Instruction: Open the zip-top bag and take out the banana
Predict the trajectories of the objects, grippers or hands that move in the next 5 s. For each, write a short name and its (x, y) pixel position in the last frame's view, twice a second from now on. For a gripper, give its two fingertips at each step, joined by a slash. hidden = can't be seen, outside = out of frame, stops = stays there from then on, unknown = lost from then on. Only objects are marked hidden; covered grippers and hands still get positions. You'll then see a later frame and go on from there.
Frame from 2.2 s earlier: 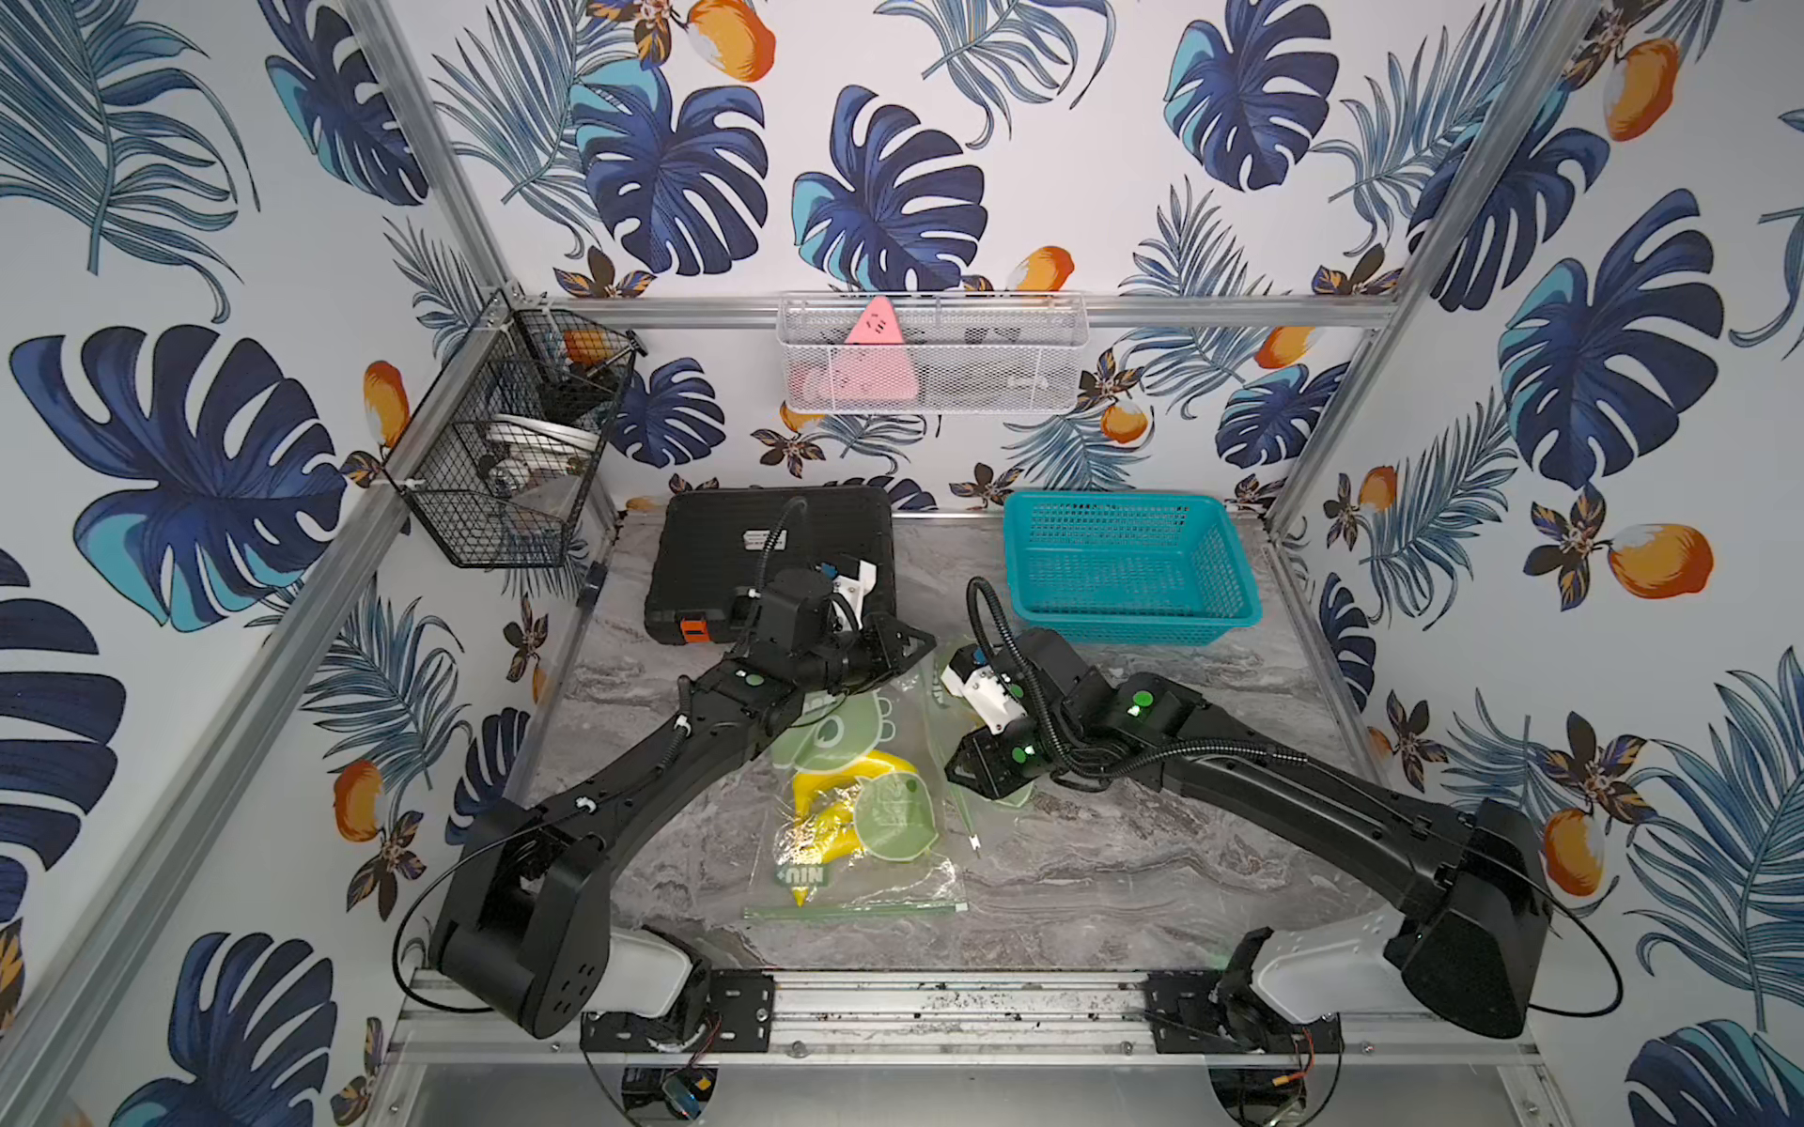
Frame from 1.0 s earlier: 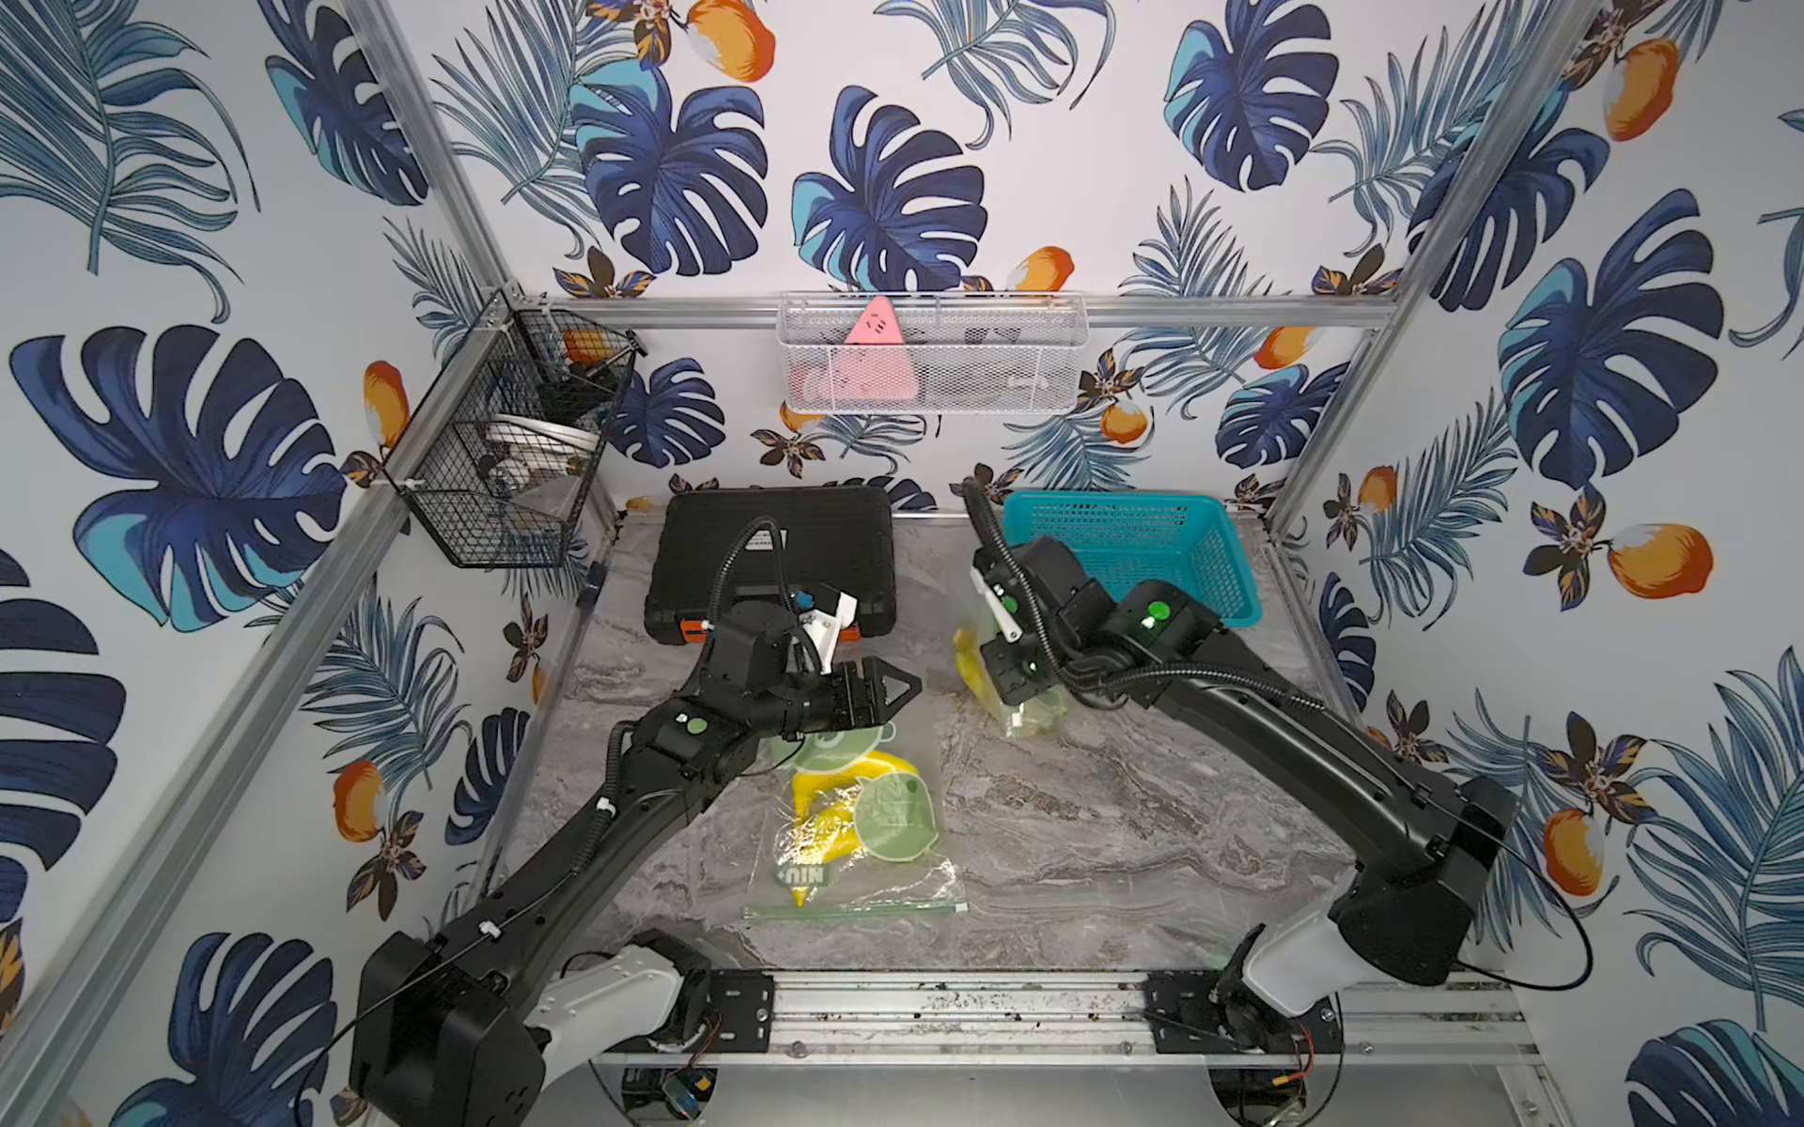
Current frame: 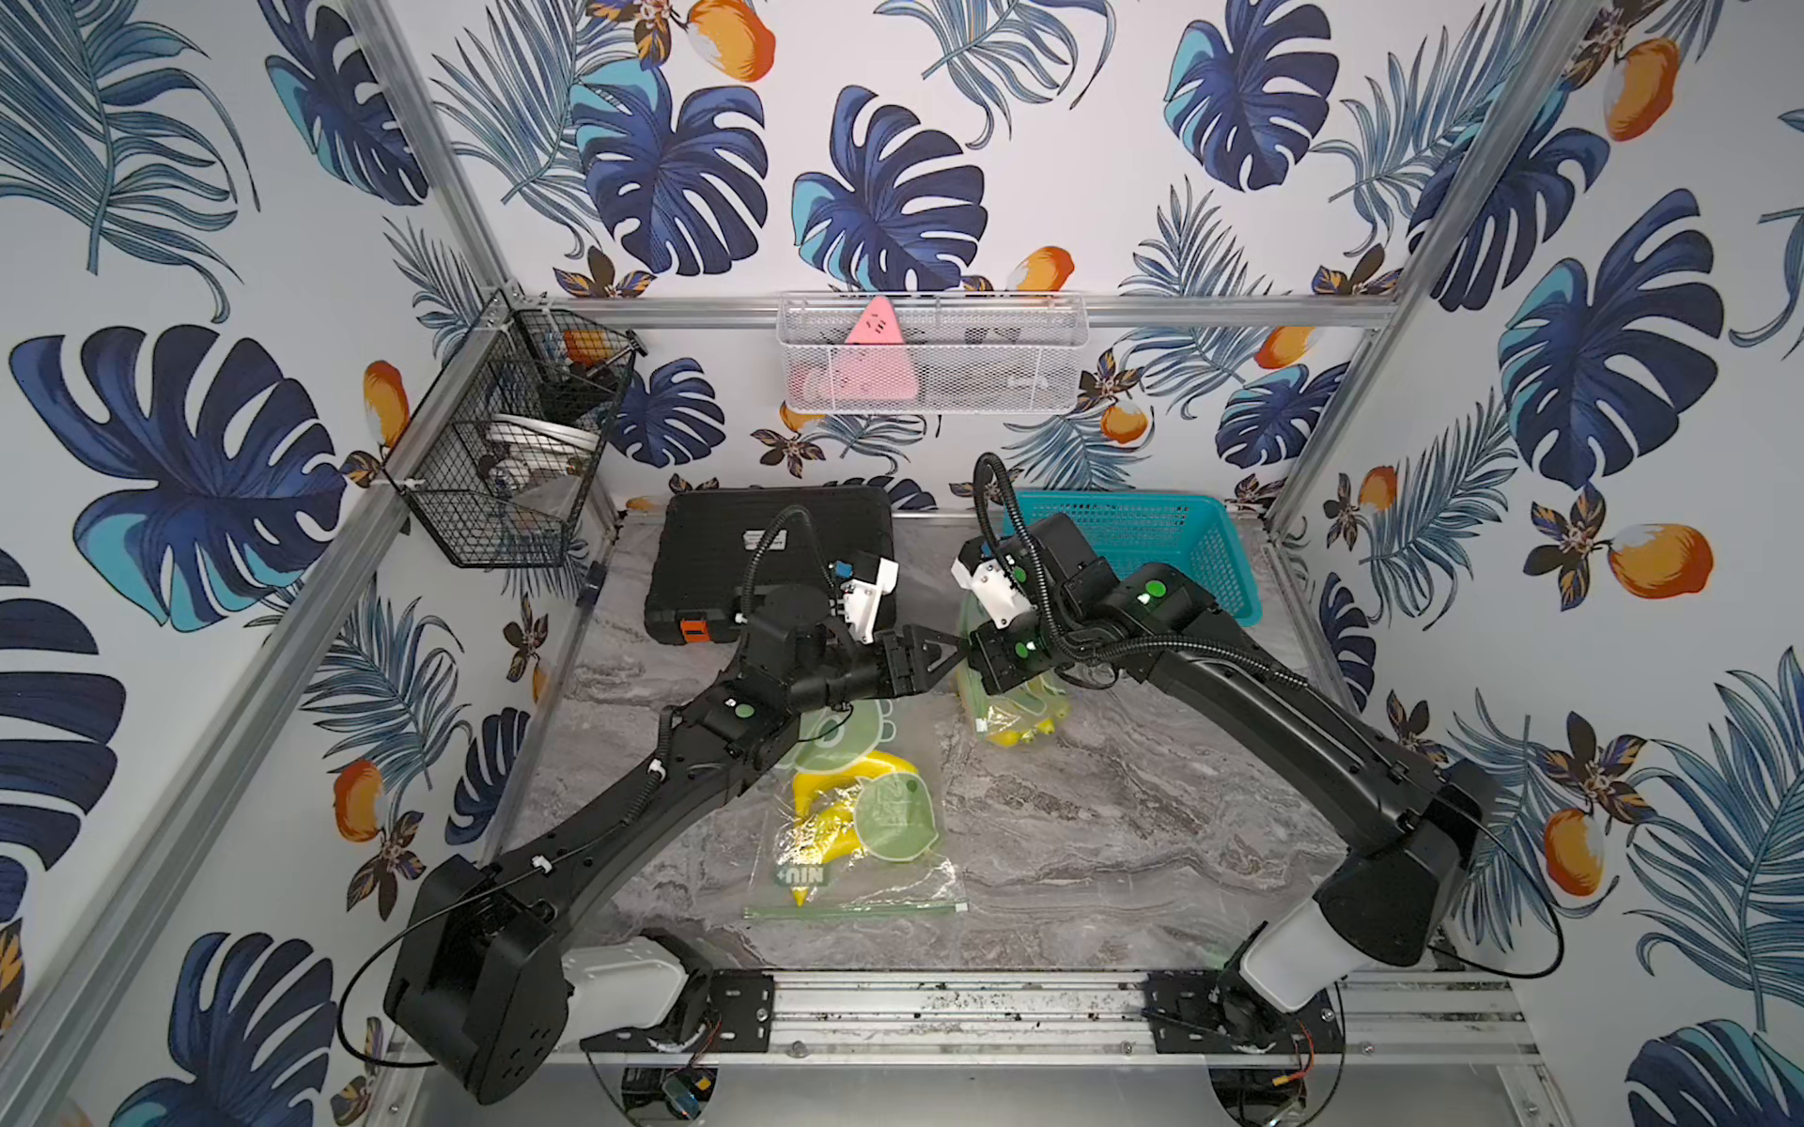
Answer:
robot's left gripper: (943, 651)/(969, 648) (941, 661)/(966, 658) (941, 668)/(958, 666) (949, 670)/(960, 669) (960, 670)/(962, 670) (939, 678)/(939, 678) (912, 692)/(913, 692) (889, 638)/(904, 636) (976, 586)/(993, 586) (974, 625)/(997, 626) (980, 629)/(999, 630)
robot's right gripper: (969, 661)/(970, 661) (956, 663)/(957, 663) (959, 663)/(960, 663) (961, 668)/(962, 667) (962, 670)/(964, 670) (978, 689)/(979, 689) (1056, 670)/(1057, 670) (1056, 664)/(1058, 664) (1039, 671)/(1040, 671) (1027, 665)/(1029, 664) (1019, 670)/(1020, 669)

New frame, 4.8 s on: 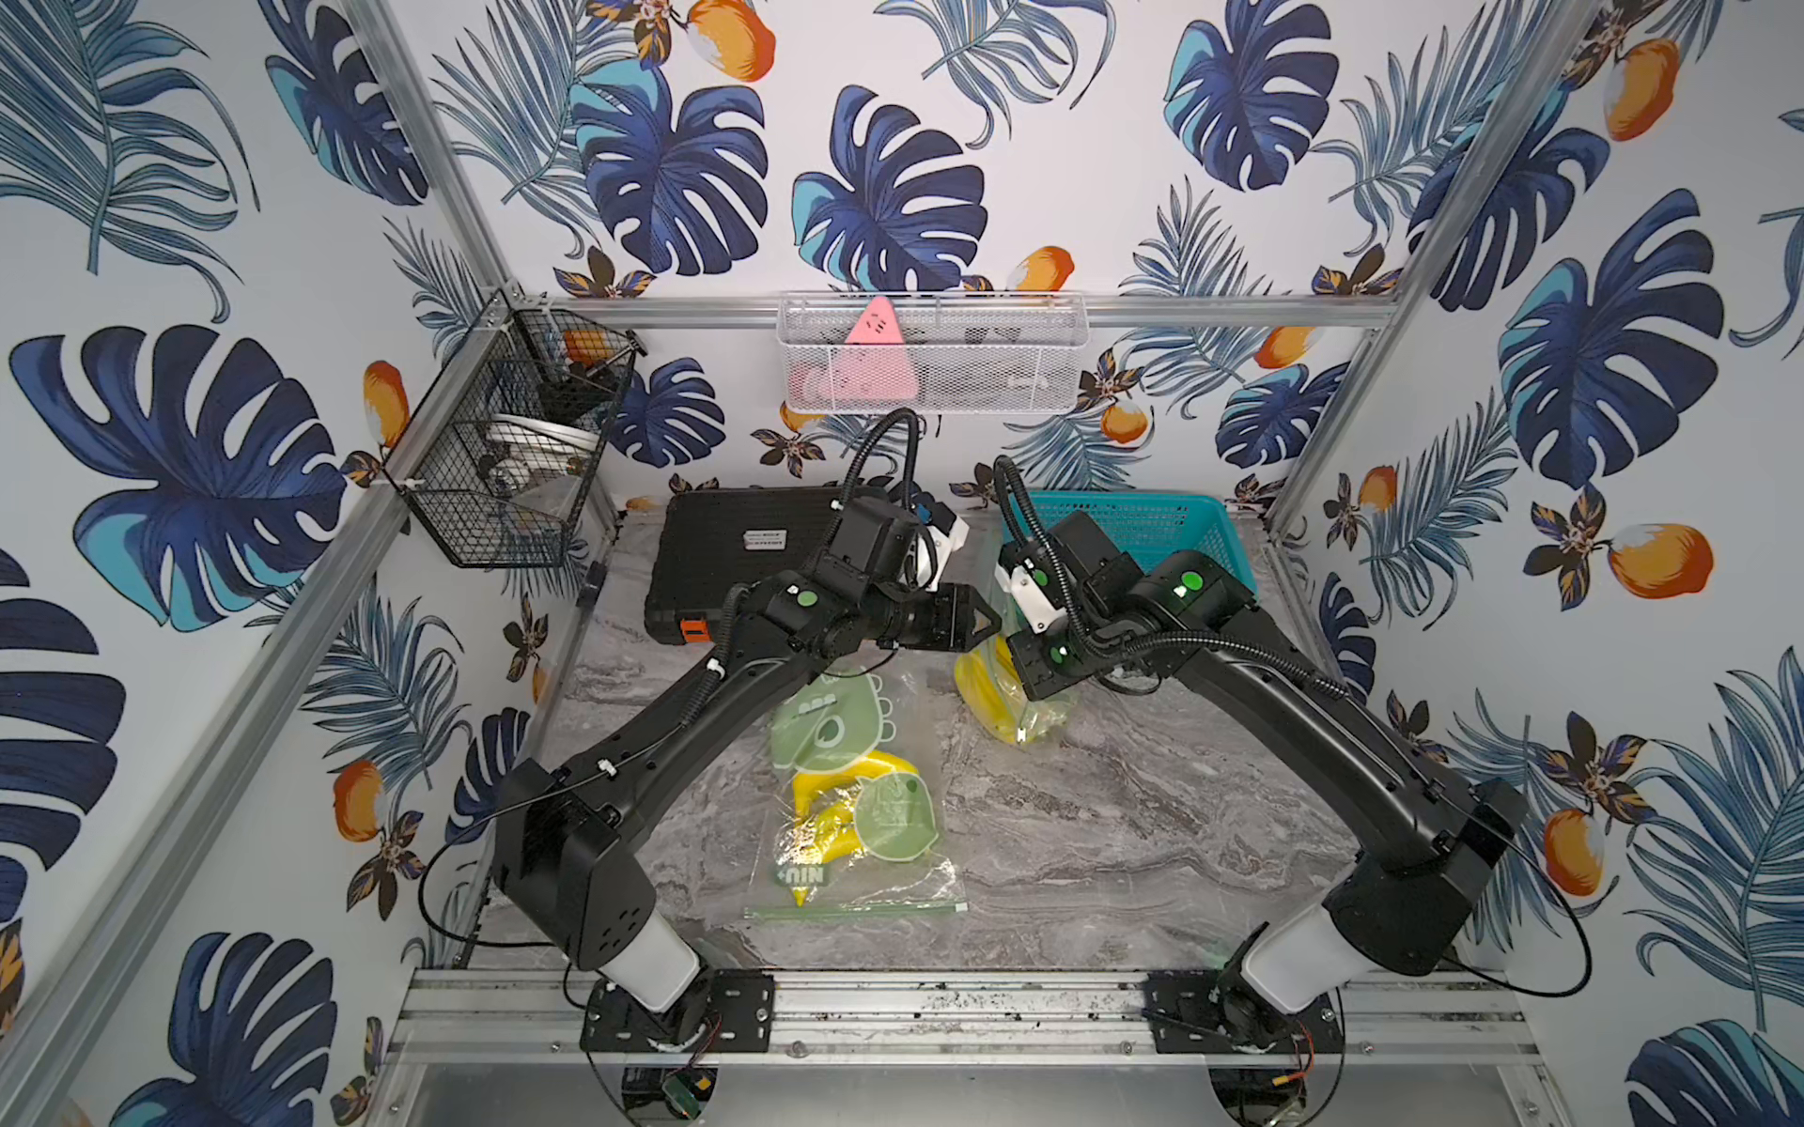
clear zip-top bag with green print: (1015, 679) (1012, 686) (1010, 693) (1007, 692) (1009, 693) (1005, 716) (1012, 721) stops
robot's left gripper: (976, 623)/(1000, 624) (981, 635)/(982, 635) (973, 685)/(974, 685) (979, 693)/(980, 693) (968, 692)/(969, 692) (967, 709)/(967, 708) (879, 686)/(926, 676) (924, 646)/(962, 661) (961, 646)/(993, 663) (967, 658)/(967, 658) (961, 665)/(962, 666)
robot's right gripper: (1025, 665)/(1027, 664) (1035, 688)/(1036, 687) (1072, 681)/(1076, 680) (1019, 705)/(1039, 697) (1003, 704)/(1035, 695) (998, 752)/(1031, 742) (1014, 758)/(1051, 754) (1019, 738)/(1055, 737) (1006, 744)/(1038, 741) (1012, 739)/(1045, 737) (994, 717)/(1030, 715)

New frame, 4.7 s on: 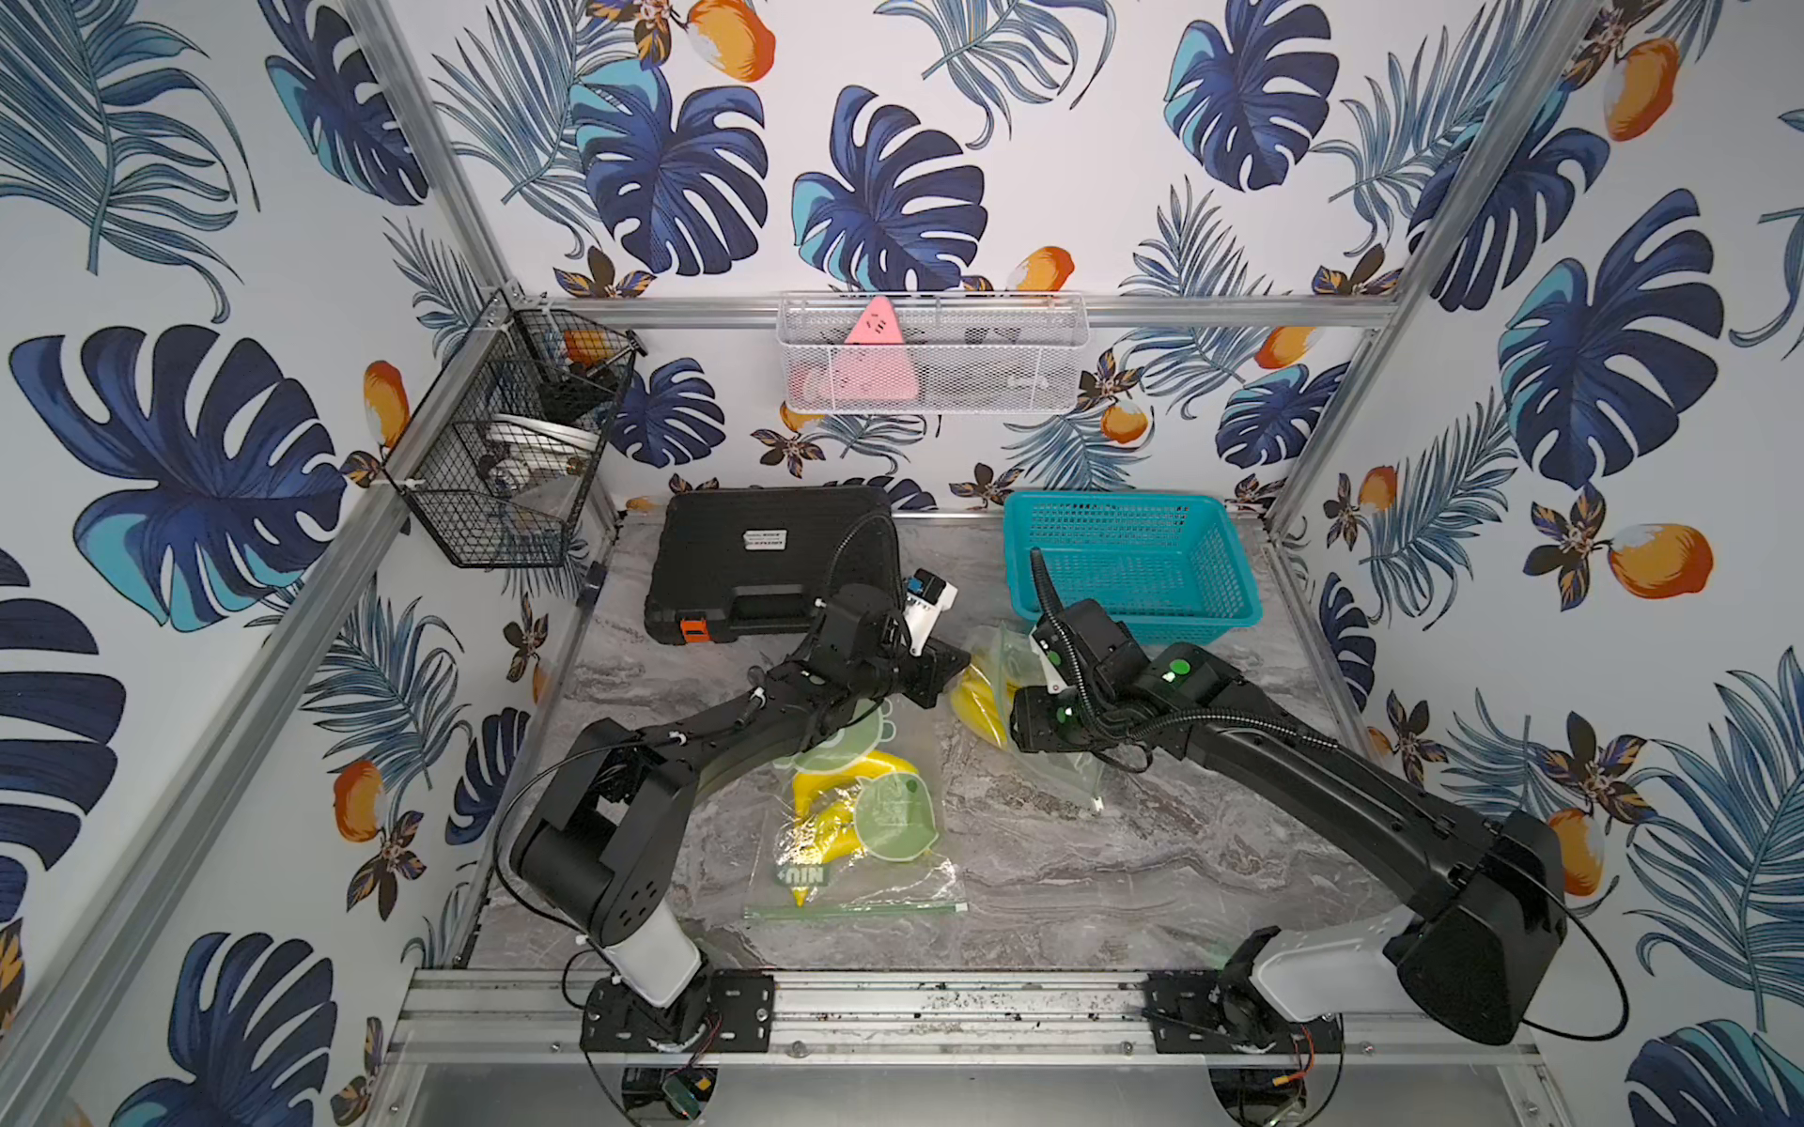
clear zip-top bag with green print: (1023, 716) (1016, 720) (1013, 720) (1012, 718) (995, 724) (989, 721) stops
yellow banana: (984, 707) (972, 717) (968, 721) (967, 724) (956, 716) stops
robot's left gripper: (968, 658)/(968, 658) (958, 673)/(958, 673) (951, 670)/(952, 671) (953, 667)/(953, 667) (948, 664)/(949, 664) (944, 666)/(944, 666) (943, 668)/(943, 668) (939, 673)/(939, 673) (931, 702)/(932, 703) (904, 667)/(933, 678) (957, 662)/(979, 692)
robot's right gripper: (1009, 729)/(1046, 729) (993, 730)/(1026, 727) (1008, 732)/(1042, 730) (983, 719)/(1013, 718) (996, 753)/(1023, 746) (1002, 770)/(1032, 761) (959, 742)/(990, 738) (962, 748)/(992, 743) (986, 767)/(1018, 758) (1004, 750)/(1041, 742) (987, 736)/(1027, 728)

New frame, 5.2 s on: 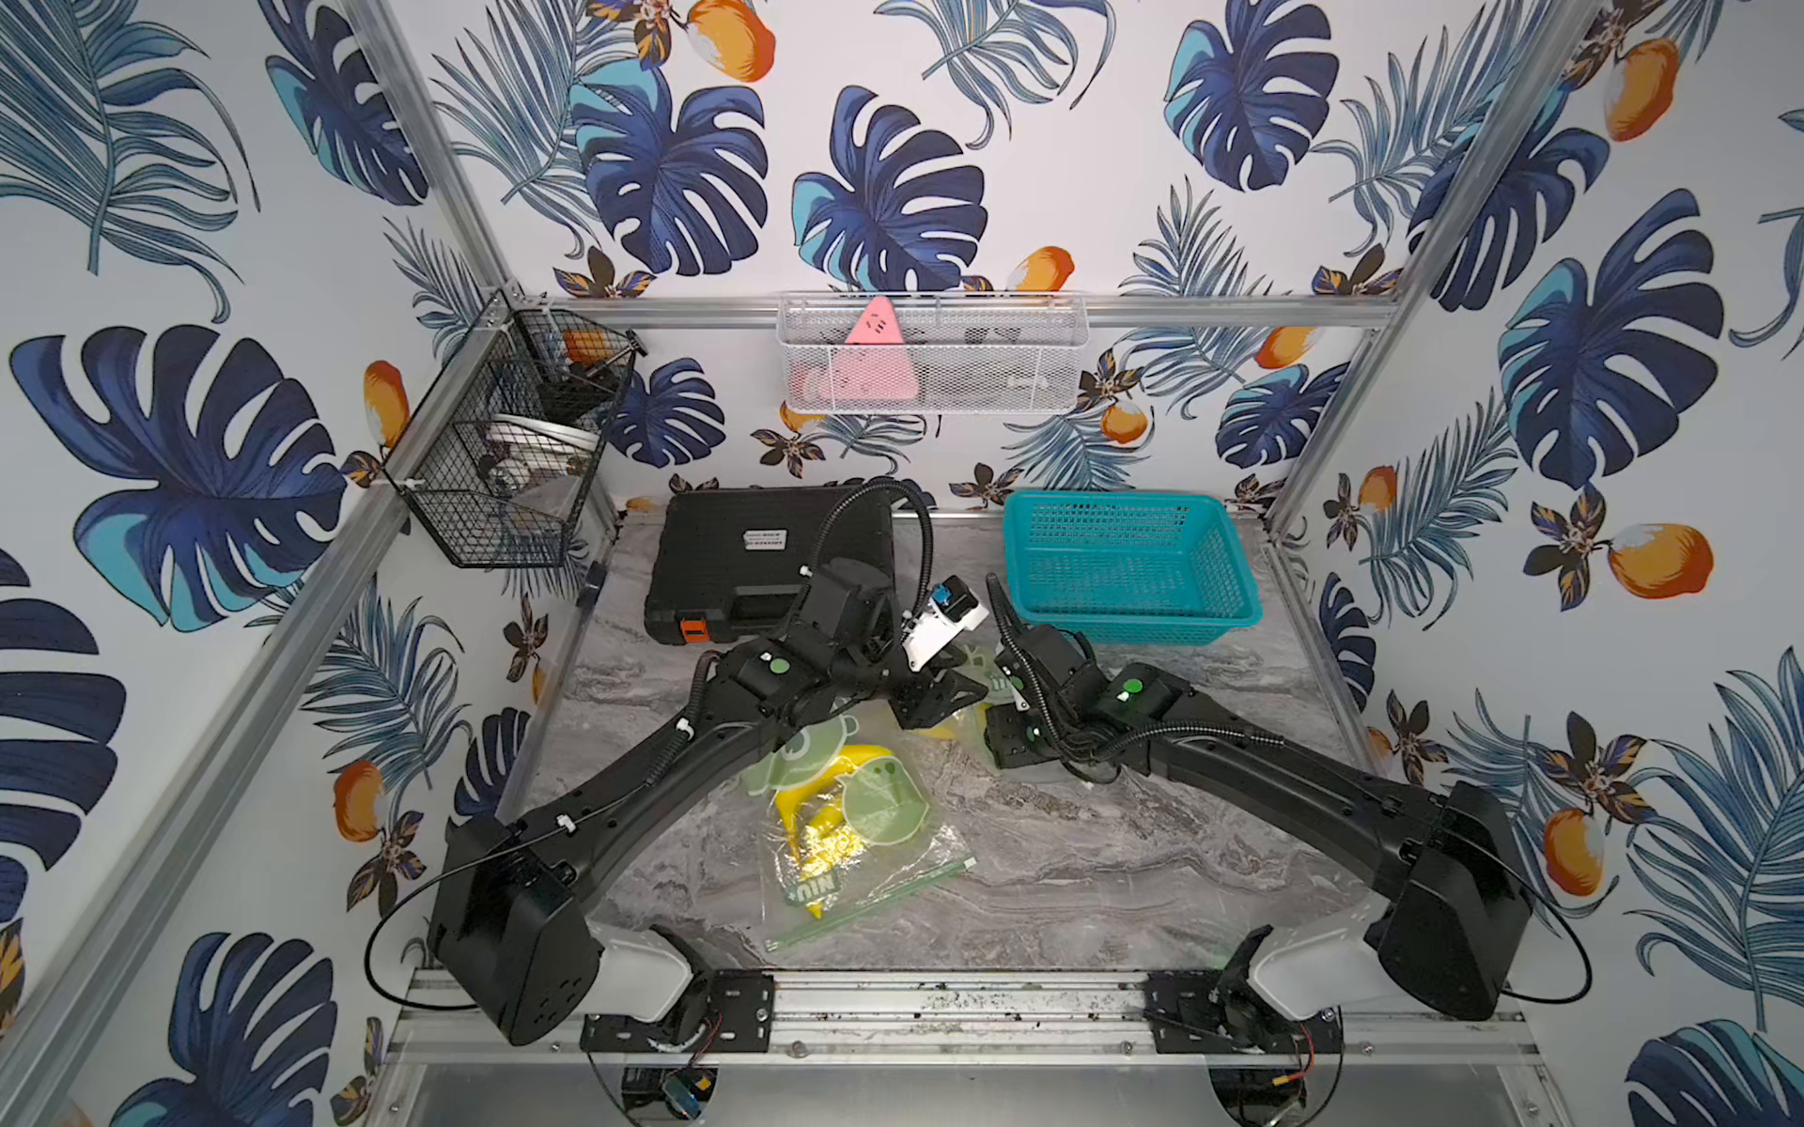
clear zip-top bag with green print: (984, 716) (992, 721) (1001, 721) (996, 717) (987, 716) (981, 719) (973, 728) (964, 734) (947, 728) (935, 722) (933, 715)
robot's left gripper: (968, 662)/(986, 694) (982, 688)/(991, 705) (973, 702)/(973, 702) (974, 699)/(979, 708) (971, 691)/(982, 710) (973, 694)/(974, 695) (961, 705)/(961, 706) (958, 736)/(959, 736) (957, 754)/(957, 754) (953, 743)/(954, 744) (958, 763)/(959, 763)
robot's right gripper: (987, 739)/(1027, 731) (994, 742)/(1033, 735) (1003, 737)/(1043, 733) (988, 706)/(1026, 704) (980, 703)/(1017, 701) (976, 712)/(1013, 709) (972, 763)/(1007, 750) (942, 766)/(977, 746) (929, 760)/(970, 724) (908, 726)/(941, 685) (937, 740)/(956, 715)

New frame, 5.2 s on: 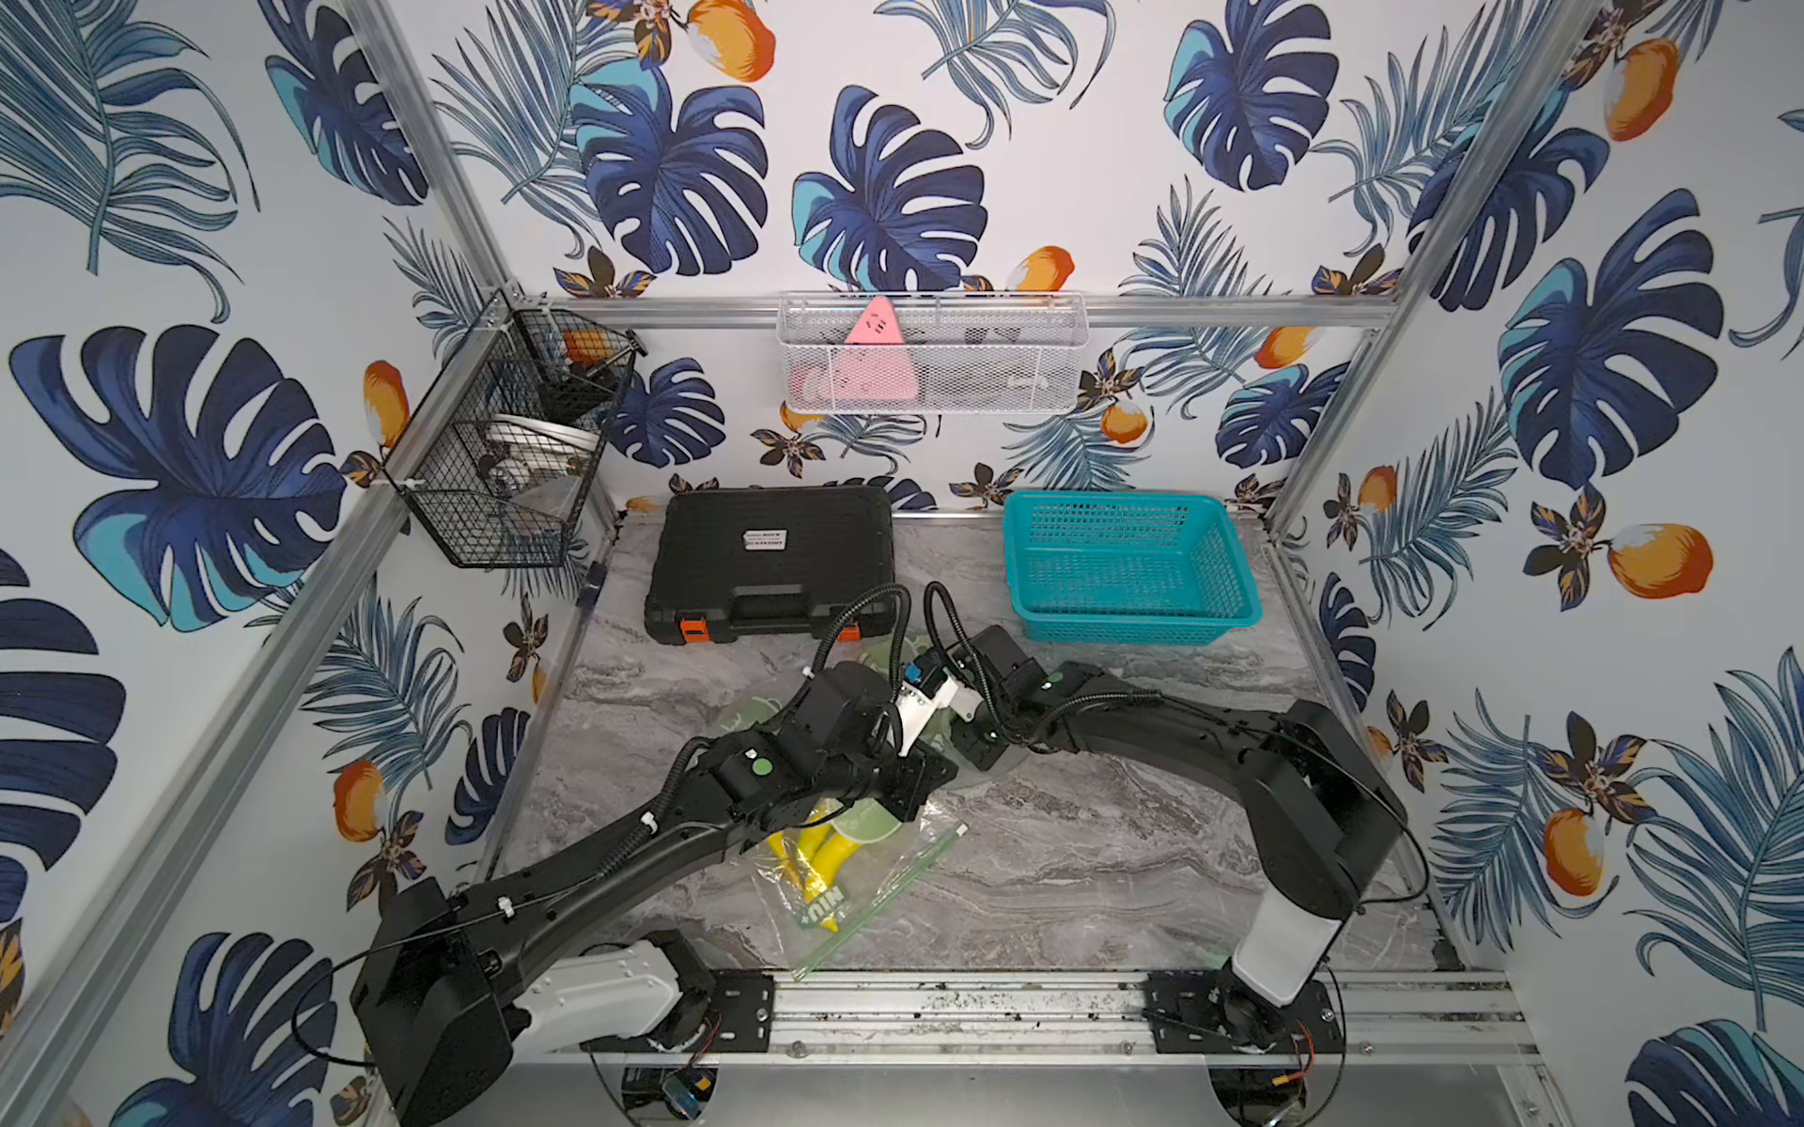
clear zip-top bag with green print: (936, 713) (946, 714) (956, 715) (969, 719) (979, 722) (987, 724) (993, 724) (998, 720) (1004, 702) (1003, 692) (998, 685)
yellow banana: hidden hidden hidden (986, 718) (996, 718) (1004, 719) (1012, 721) (1018, 718) (1026, 706) (1049, 697) (1079, 689)
robot's left gripper: (956, 772)/(956, 772) (948, 777)/(949, 777) (943, 786)/(944, 786) (927, 736)/(951, 756) (865, 710)/(907, 729) (895, 723)/(930, 751) (888, 719)/(921, 750) (927, 728)/(942, 747) (938, 730)/(939, 731) (904, 662)/(904, 662) (902, 631)/(902, 632)
robot's right gripper: (956, 738)/(966, 726) (957, 739)/(967, 730) (982, 747)/(994, 740) (1027, 763)/(1040, 757) (1026, 755)/(1039, 748) (1050, 755)/(1063, 749) (1059, 751)/(1071, 745) (1054, 752)/(1066, 746) (1057, 741)/(1069, 736) (1058, 731)/(1071, 725) (1074, 760)/(1086, 755)

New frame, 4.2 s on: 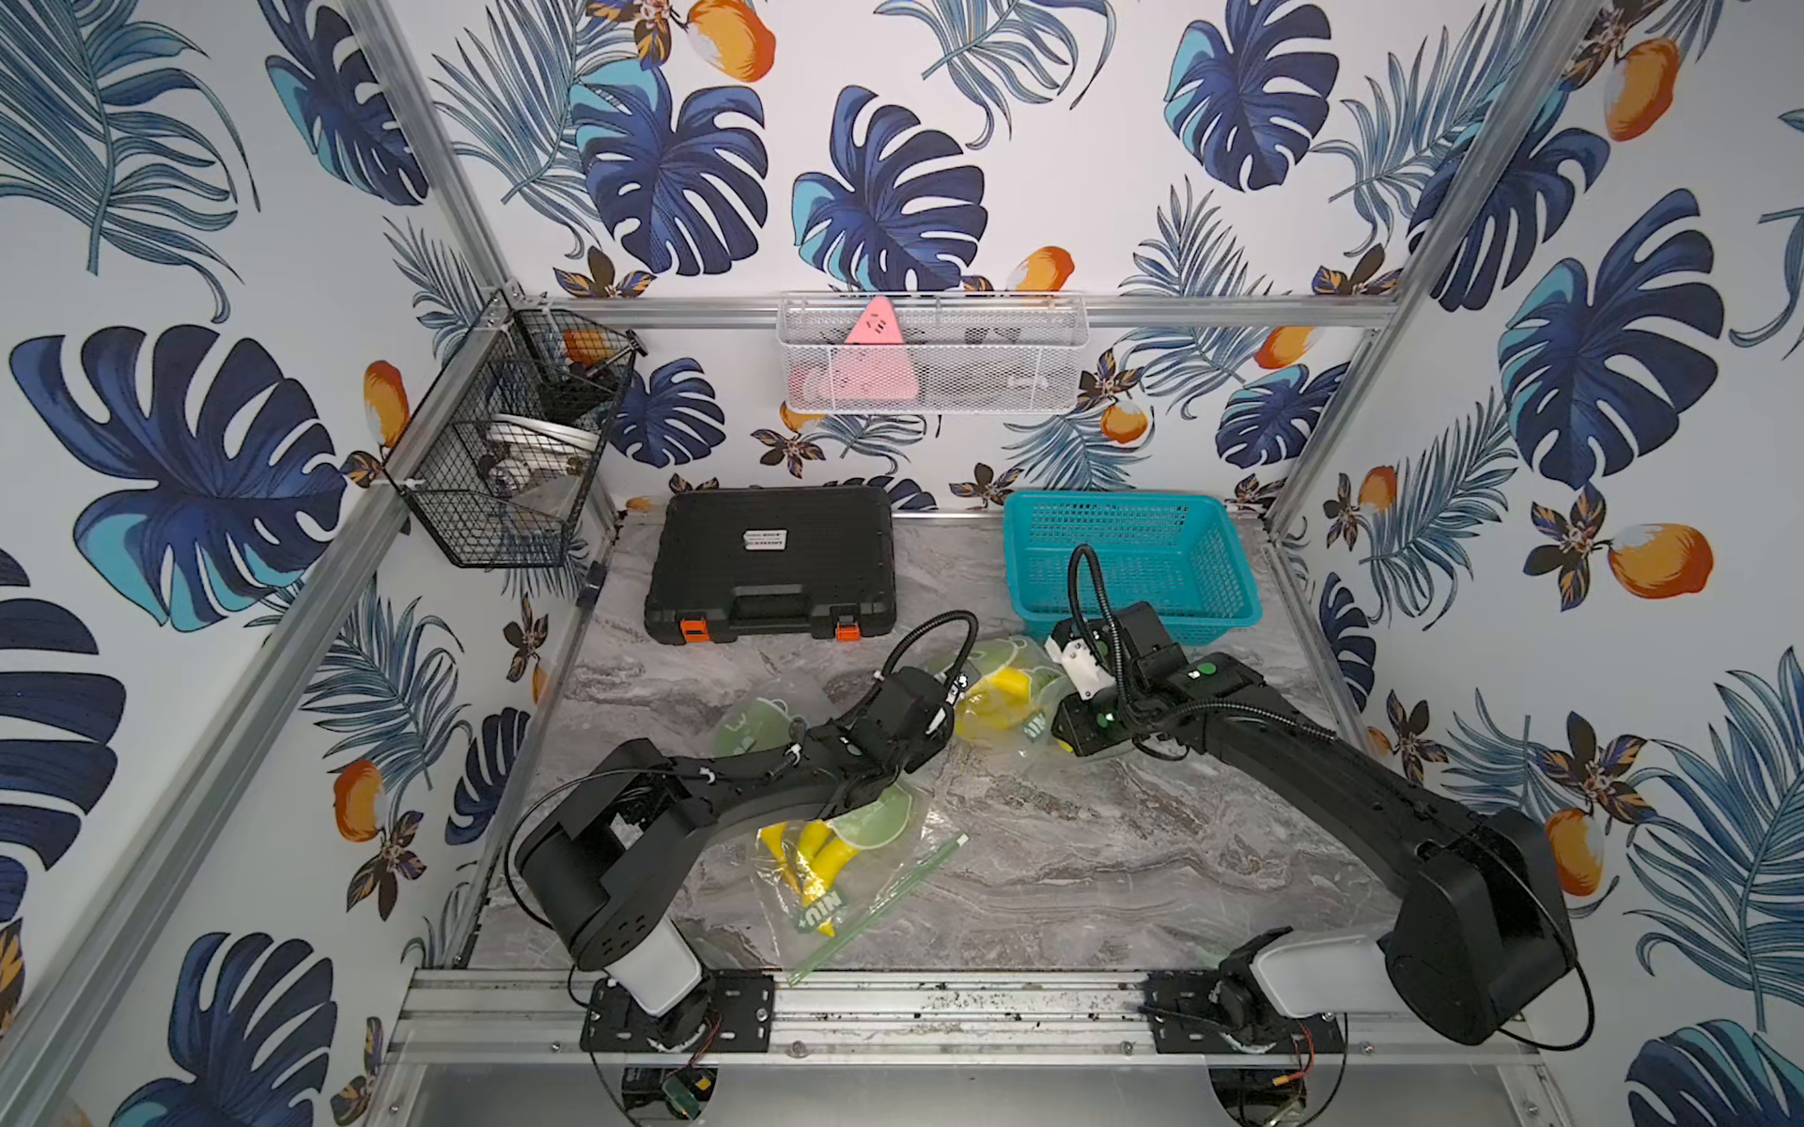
clear zip-top bag with green print: (1006, 696) (1002, 689) (997, 683) (992, 676) (992, 681) (999, 680) (997, 670) (992, 659) (980, 652) (965, 644) (954, 649)
yellow banana: (1029, 702) (1059, 694) (1089, 687) (1119, 679) (1119, 576) (1108, 569) stops
robot's left gripper: (920, 701)/(921, 701) (905, 648)/(906, 649) (887, 612)/(887, 613) (861, 611)/(861, 611) (864, 617)/(865, 617) (873, 633)/(873, 633) (875, 640)/(876, 640) (874, 642)/(875, 642) (878, 646)/(878, 646) (884, 654)/(884, 655) (892, 657)/(892, 657)
robot's right gripper: (1054, 729)/(1066, 725) (1063, 738)/(1075, 733) (1073, 763)/(1085, 759) (1145, 721)/(1160, 721) (1141, 597)/(1154, 599) (1132, 576)/(1188, 587) (1091, 697)/(1127, 700) (1031, 693)/(1058, 697) (997, 685)/(1029, 693) (960, 661)/(988, 677) (930, 677)/(956, 693)

